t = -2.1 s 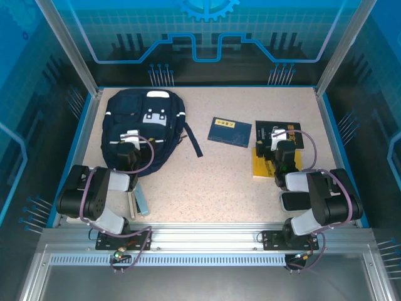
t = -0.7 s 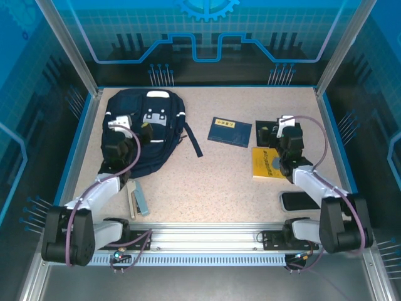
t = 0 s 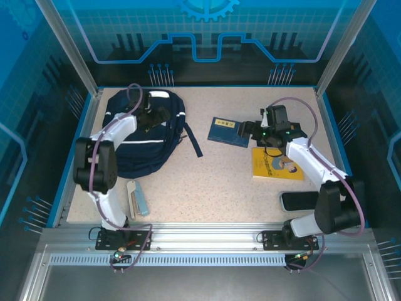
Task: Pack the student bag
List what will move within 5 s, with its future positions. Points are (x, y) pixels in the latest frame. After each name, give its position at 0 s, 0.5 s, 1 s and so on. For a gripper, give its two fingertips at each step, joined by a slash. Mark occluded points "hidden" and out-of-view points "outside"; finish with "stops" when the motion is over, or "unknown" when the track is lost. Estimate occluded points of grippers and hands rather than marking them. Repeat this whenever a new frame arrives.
navy backpack: (143, 130) (145, 130) (179, 131) (199, 135) (198, 135) (192, 132) (192, 132) (192, 132) (192, 131) stops
blue book with yellow label: (230, 132) (230, 132) (239, 134) (260, 141) stops
black book: (279, 135) (279, 135) (282, 135) (303, 135) stops
left gripper: (168, 117)/(164, 110) (186, 115)/(183, 108) (219, 125)/(219, 117) (236, 134)/(237, 126) (210, 140)/(212, 132) (209, 156)/(214, 149) (209, 157)/(215, 150) (209, 158)/(216, 151) (211, 159)/(216, 154) (207, 148)/(209, 146) (202, 142)/(204, 140)
right gripper: (239, 132)/(241, 125) (230, 140)/(232, 132) (243, 140)/(246, 132) (243, 142)/(245, 135) (225, 144)/(228, 136) (220, 136)/(224, 128) (230, 138)/(233, 131) (237, 140)/(240, 133) (239, 141)/(241, 134) (226, 152)/(226, 144) (219, 154)/(217, 145)

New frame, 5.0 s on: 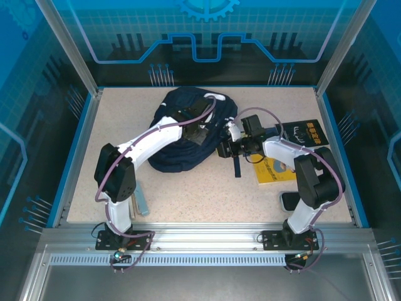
left gripper: (202, 142)/(204, 140) (197, 137)/(199, 135) (194, 134)/(195, 132) (194, 133)/(196, 131) (203, 131)/(204, 128) (205, 135)/(206, 131) (201, 143)/(202, 137) (201, 152)/(201, 144) (202, 163)/(200, 155) (204, 164)/(200, 157) (200, 161)/(198, 157)
right gripper: (219, 154)/(217, 145) (216, 152)/(214, 145) (212, 151)/(211, 147) (212, 148)/(211, 146) (212, 156)/(211, 153) (214, 158)/(213, 154) (216, 154)/(217, 148) (215, 153)/(217, 146) (209, 151)/(210, 148) (201, 143)/(203, 140) (198, 144)/(199, 141)

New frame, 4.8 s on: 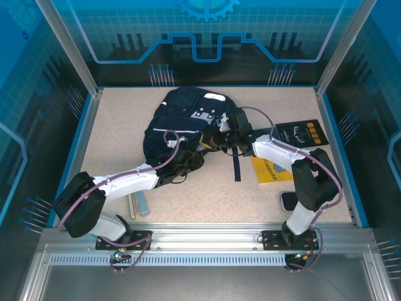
left gripper: (202, 161)/(200, 156) (197, 161)/(195, 157) (189, 161)/(188, 158) (181, 162)/(180, 160) (179, 165)/(178, 163) (179, 164)/(178, 162) (179, 163)/(179, 160) (186, 166)/(186, 163) (190, 169)/(190, 166) (189, 167)/(189, 164) (189, 164)/(189, 159)
right gripper: (200, 143)/(201, 140) (195, 145)/(196, 142) (194, 147)/(196, 144) (199, 149)/(200, 146) (200, 148)/(201, 146) (202, 147)/(204, 145) (210, 147)/(207, 143) (217, 154)/(207, 146) (216, 161)/(207, 153) (214, 155)/(211, 151) (214, 141)/(216, 138)

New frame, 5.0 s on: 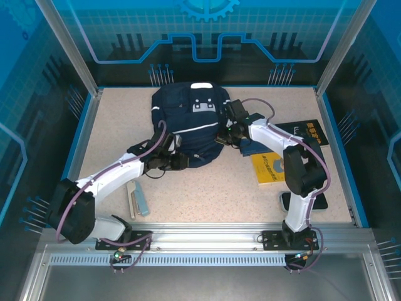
left gripper: (189, 164)/(188, 159) (200, 163)/(197, 157) (195, 162)/(194, 158) (195, 160)/(194, 158) (188, 157)/(187, 155) (181, 155)/(180, 153) (179, 156)/(178, 154) (180, 159)/(179, 157) (181, 162)/(180, 160) (178, 163)/(177, 159) (174, 162)/(172, 157)
right gripper: (215, 140)/(216, 138) (208, 143)/(209, 140) (207, 144)/(209, 141) (208, 144)/(209, 142) (209, 145)/(210, 143) (209, 146)/(210, 143) (210, 146)/(211, 144) (211, 146)/(212, 144) stops

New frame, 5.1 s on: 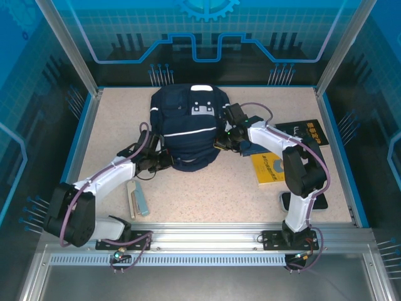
left gripper: (173, 162)/(171, 157) (185, 165)/(186, 159) (186, 166)/(189, 161) (185, 164)/(187, 162) (184, 163)/(184, 161) (190, 165)/(190, 163) (194, 167)/(194, 165) (190, 169)/(190, 166) (177, 157)/(177, 155) (168, 150)/(168, 148) (158, 146)/(158, 143)
right gripper: (214, 146)/(215, 144) (214, 146)/(215, 144) (214, 146)/(215, 144) (214, 147)/(215, 144) (222, 146)/(218, 143) (222, 157)/(211, 149) (220, 167)/(206, 157) (216, 167)/(210, 161) (214, 162)/(211, 159) (205, 159)/(202, 156) (230, 149)/(227, 143)

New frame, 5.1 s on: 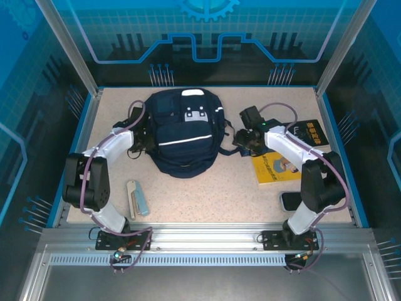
yellow book: (279, 167) (265, 171) (251, 175) (241, 179) (241, 179) (242, 180) (243, 181) (243, 182) (244, 183) (242, 180) (241, 172)
left gripper: (156, 145)/(155, 142) (164, 143)/(162, 137) (172, 140)/(169, 131) (205, 159)/(204, 148) (242, 169)/(243, 159) (238, 174)/(240, 164) (236, 178)/(238, 169) (234, 182)/(237, 173) (232, 186)/(235, 178) (233, 184)/(234, 175) (236, 166)/(234, 157)
right gripper: (237, 147)/(234, 140) (227, 162)/(225, 154) (217, 177)/(216, 169) (229, 172)/(229, 164) (254, 181)/(253, 175) (253, 183)/(249, 177) (251, 182)/(248, 176) (250, 179)/(248, 173) (249, 176)/(249, 169) (250, 172)/(249, 165) (248, 164)/(248, 161)

